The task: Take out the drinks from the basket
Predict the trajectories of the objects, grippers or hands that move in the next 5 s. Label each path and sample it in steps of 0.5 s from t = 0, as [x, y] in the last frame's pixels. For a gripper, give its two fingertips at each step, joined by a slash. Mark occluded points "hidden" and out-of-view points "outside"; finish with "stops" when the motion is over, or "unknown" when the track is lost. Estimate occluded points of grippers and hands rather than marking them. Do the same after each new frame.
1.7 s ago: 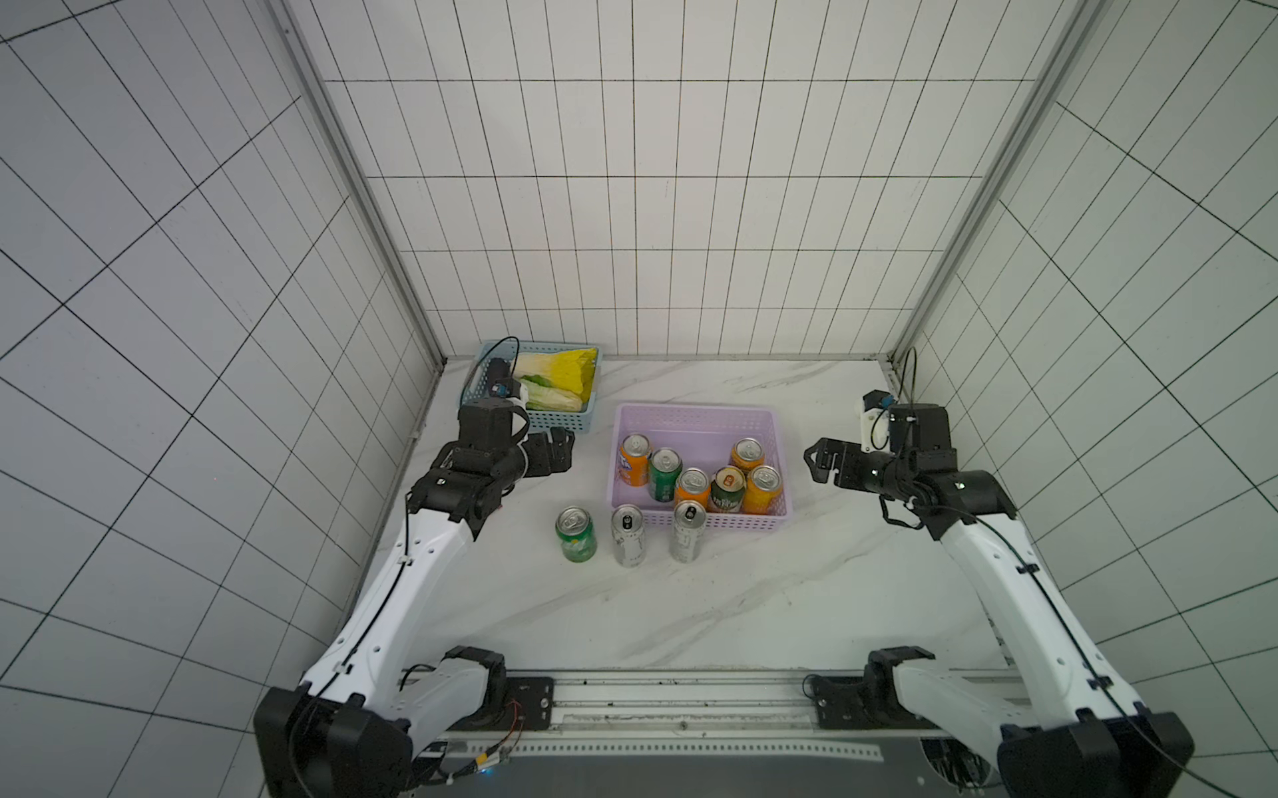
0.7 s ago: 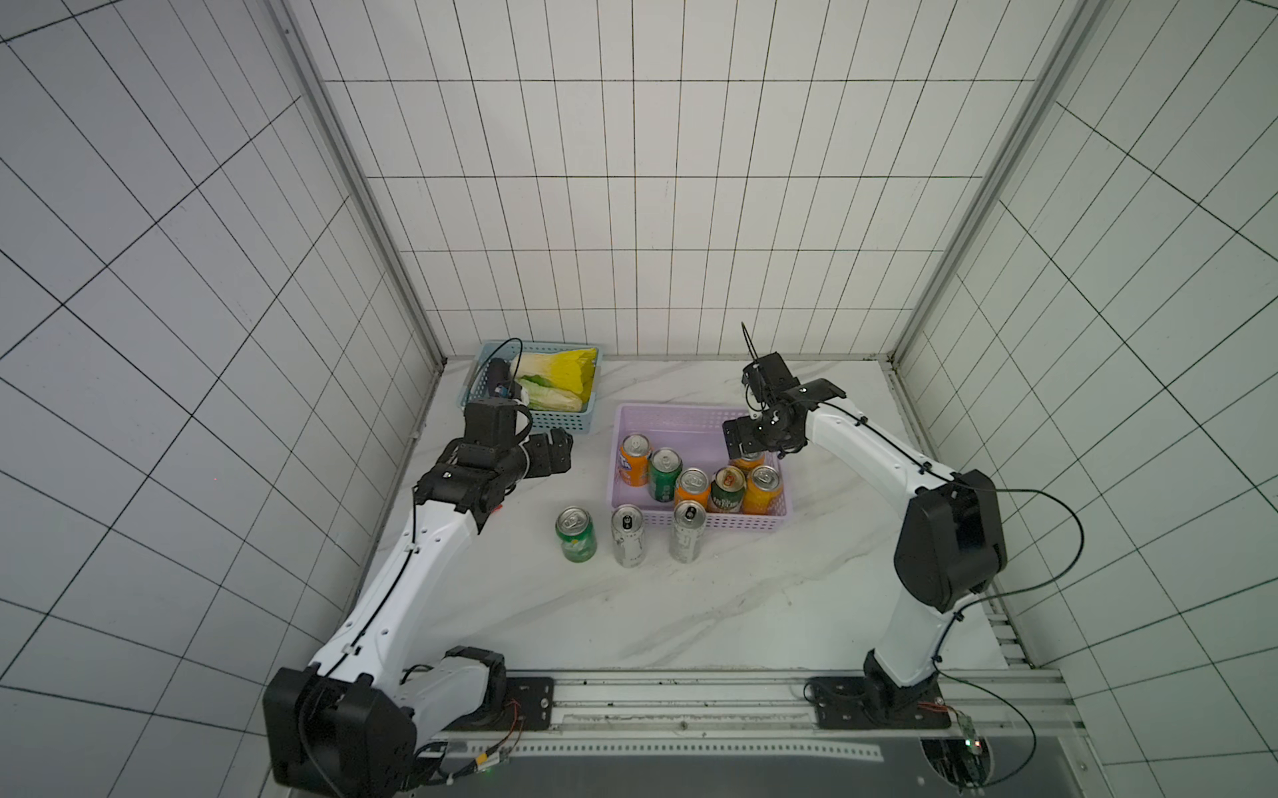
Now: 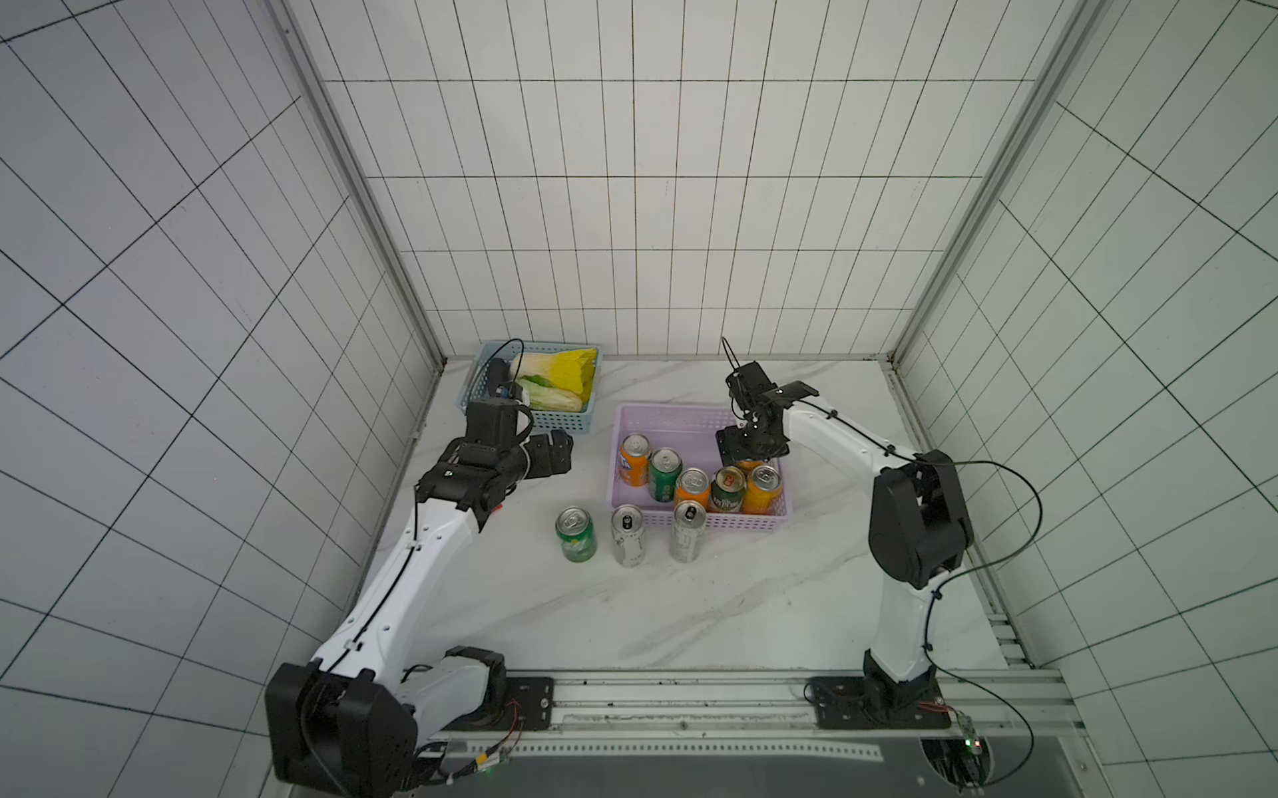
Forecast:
orange soda can: [745, 461] [748, 454] [750, 448] [753, 441] [754, 461] [754, 481] [751, 503] [744, 525] [740, 533] stops
robot's right gripper: [724, 458]/[762, 451] [728, 458]/[760, 452] [729, 450]/[762, 444] [736, 433]/[770, 425] [733, 429]/[769, 417] [727, 457]/[764, 441] [737, 502]/[774, 489] [727, 517]/[763, 506] [724, 525]/[759, 515] stops

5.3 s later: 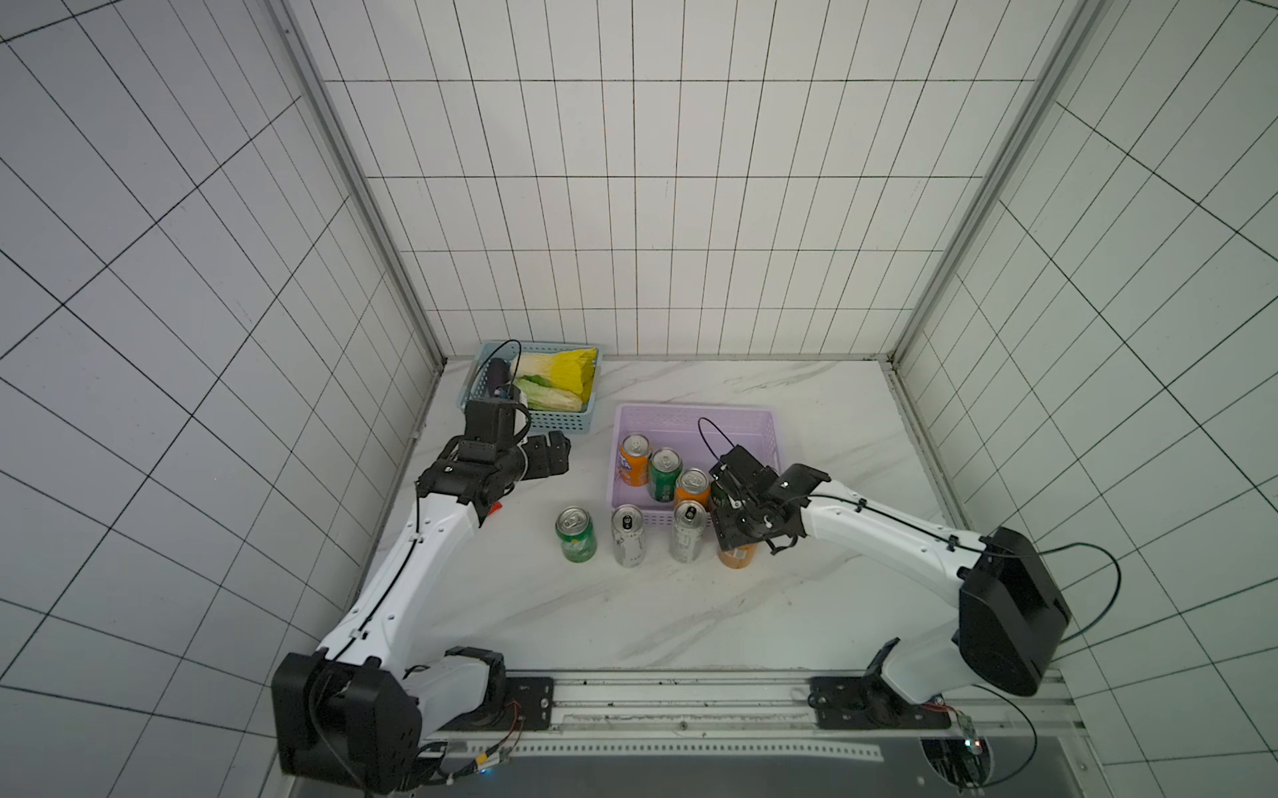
yellow-orange soda can: hidden hidden hidden [761, 489] [761, 489] [761, 489] [761, 489] [764, 488] [766, 487] [783, 482] [800, 487]
robot's right gripper: [720, 533]/[755, 523] [718, 533]/[760, 520] [735, 504]/[779, 486] [752, 494]/[794, 470] [752, 495]/[789, 472] [749, 497]/[780, 478] [747, 497]/[776, 478] [747, 495]/[774, 479] [754, 493]/[782, 479] [766, 479]/[798, 465] [784, 483]/[820, 472]

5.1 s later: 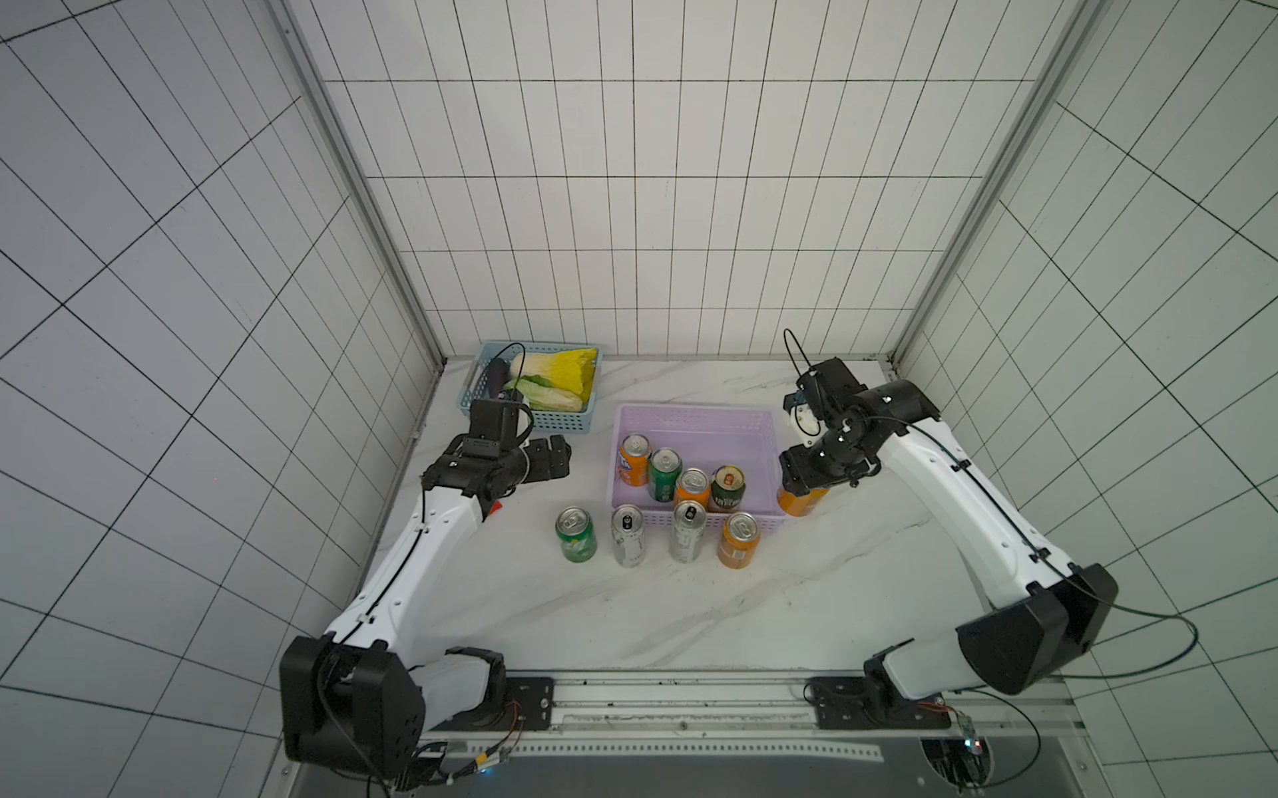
yellow-orange soda can: [803, 489] [809, 525] [801, 535] stops
robot's left gripper: [517, 459]/[566, 452] [518, 459]/[567, 452] [518, 459]/[567, 452] [518, 459]/[567, 452] [518, 459]/[567, 452] [518, 459]/[567, 452] [518, 459]/[567, 452] [518, 460]/[567, 452] [521, 459]/[569, 452] [536, 453]/[585, 447] [600, 433]/[651, 438]
robot's right gripper: [788, 486]/[825, 475] [791, 520]/[829, 511] [784, 531]/[821, 525] [778, 534]/[814, 529] [776, 539]/[812, 534] [774, 538]/[811, 533] [770, 536]/[816, 530] [776, 520]/[829, 513] [802, 487]/[857, 486] [829, 463]/[884, 468] [834, 464]/[889, 471]

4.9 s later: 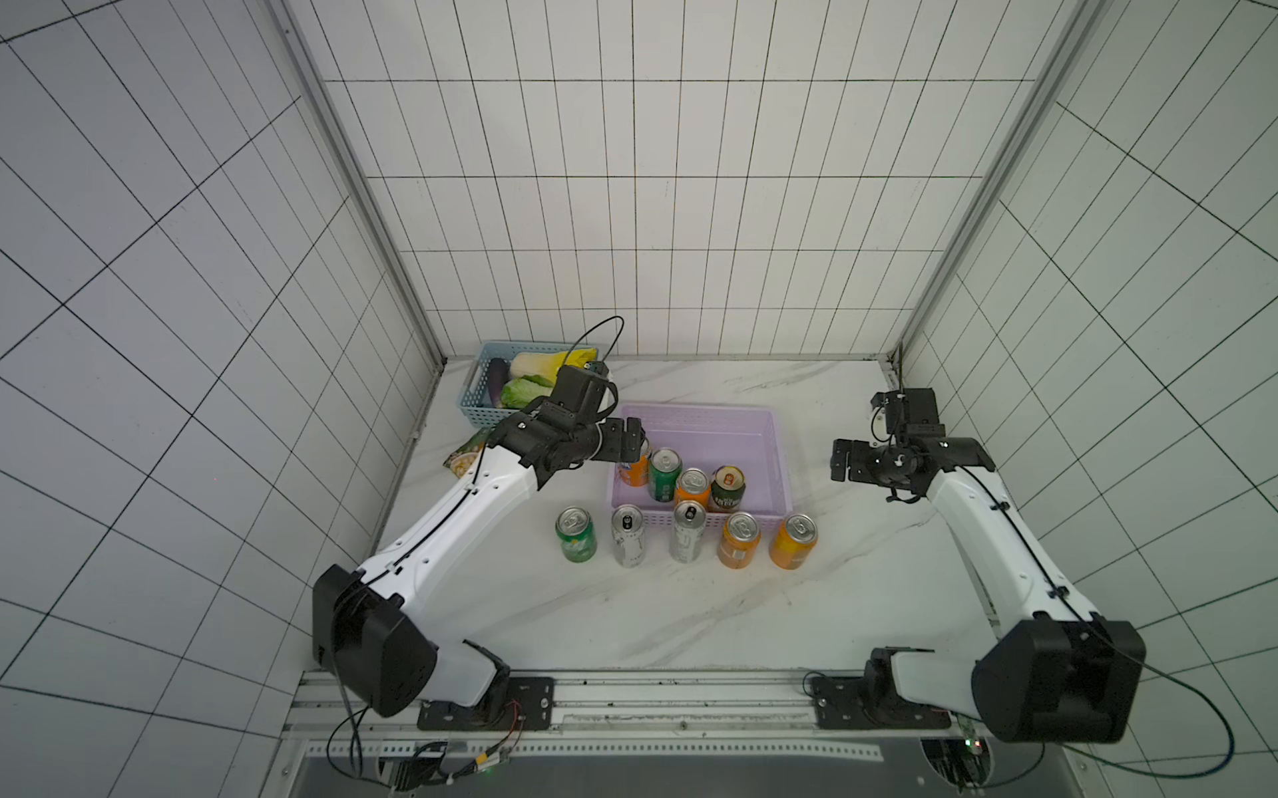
robot's left gripper: [589, 434]/[639, 438] [620, 433]/[671, 439] [639, 451]/[689, 451] [648, 464]/[694, 451] [645, 472]/[685, 458] [650, 476]/[686, 464] [651, 477]/[680, 467] [652, 476]/[681, 468] stops

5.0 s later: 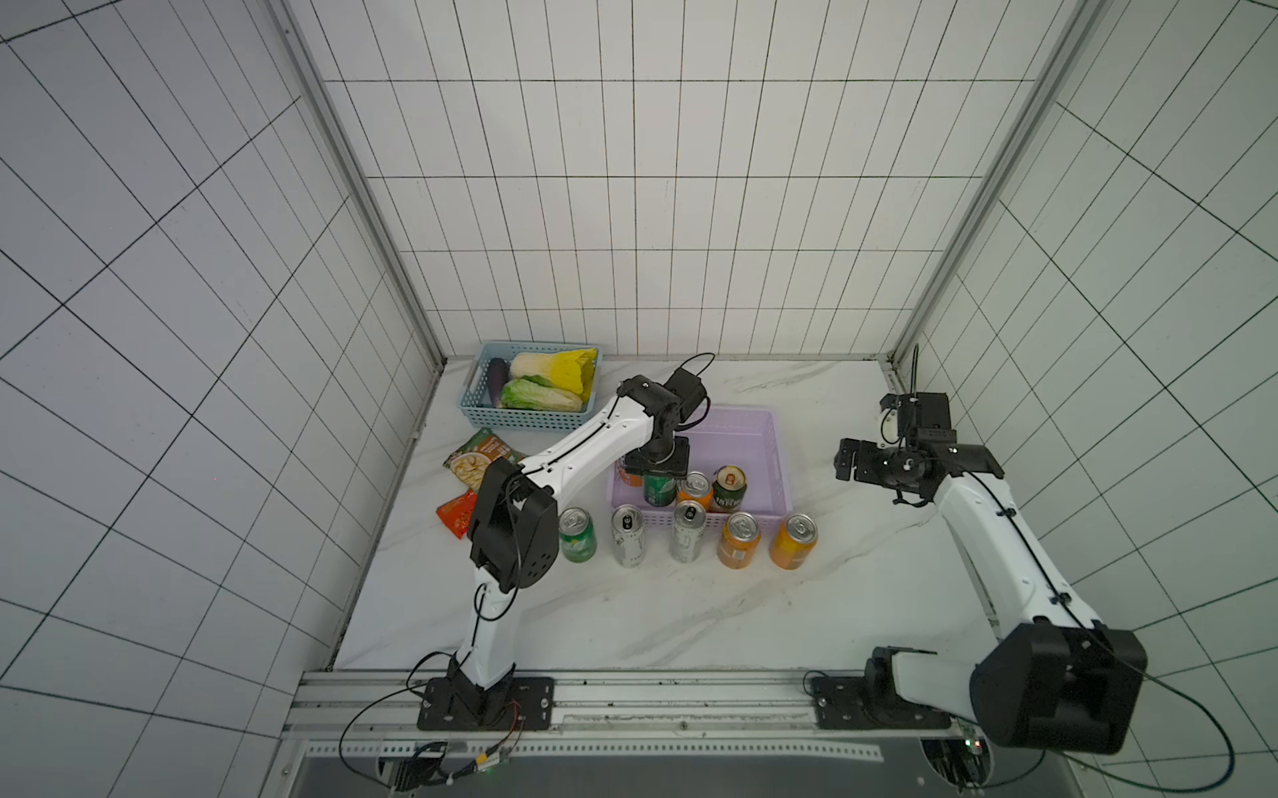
green soda can: [661, 479] [657, 475] [647, 468] [627, 471] [593, 503] [579, 533] [585, 567] [590, 579] stops
robot's left gripper: [646, 473]/[678, 477] [644, 467]/[676, 474] [636, 452]/[668, 460] [606, 452]/[641, 461] [568, 489]/[606, 498] [557, 525]/[594, 532] [561, 556]/[598, 563] [565, 582]/[601, 585] [571, 586]/[607, 587] stops

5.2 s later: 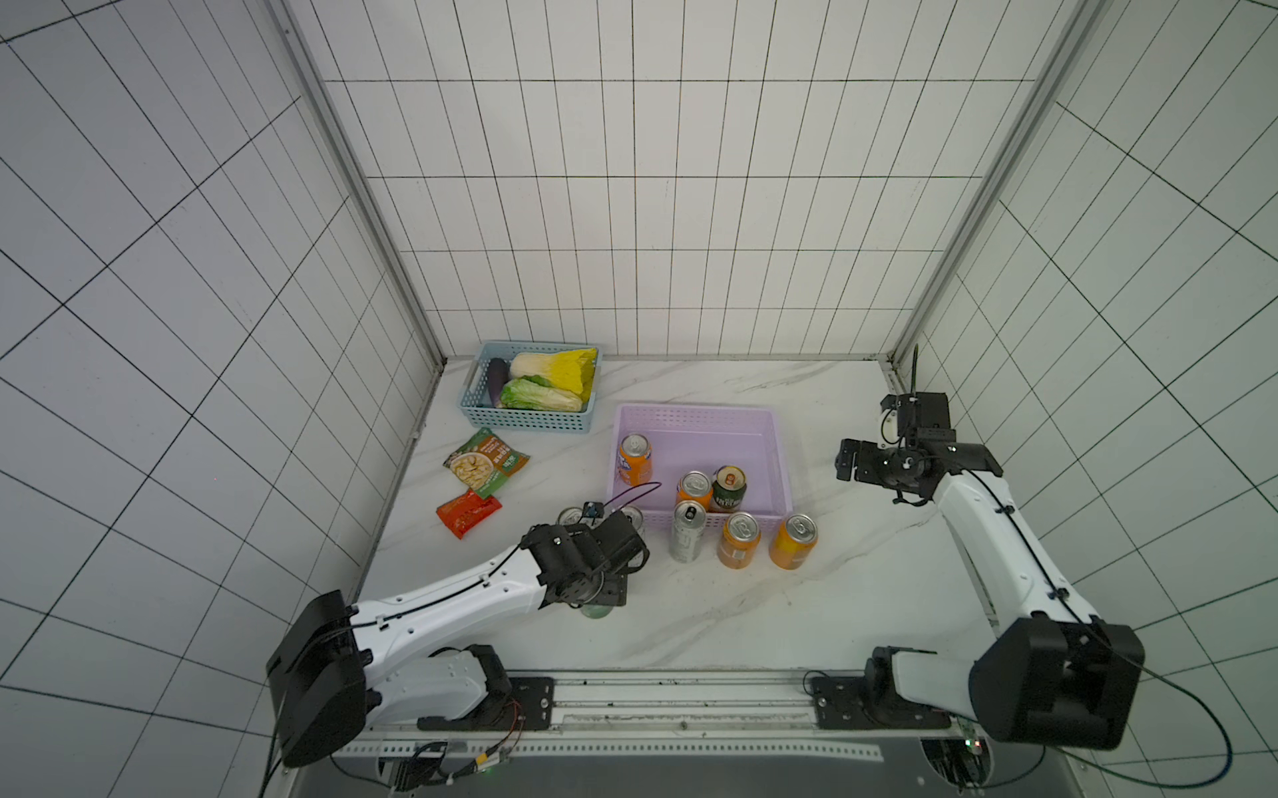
robot's left gripper: [575, 582]/[617, 585] [574, 566]/[627, 570] [552, 503]/[608, 507] [516, 460]/[571, 461] [512, 460]/[563, 452] [518, 469]/[564, 456] stops
robot's right gripper: [837, 462]/[890, 472] [836, 462]/[889, 472] [835, 462]/[888, 472] [834, 462]/[887, 472] [833, 462]/[886, 472] [827, 461]/[878, 469] [784, 452]/[833, 452] [724, 442]/[769, 429] [651, 451]/[689, 428] [621, 459]/[654, 435] [621, 466]/[648, 447]

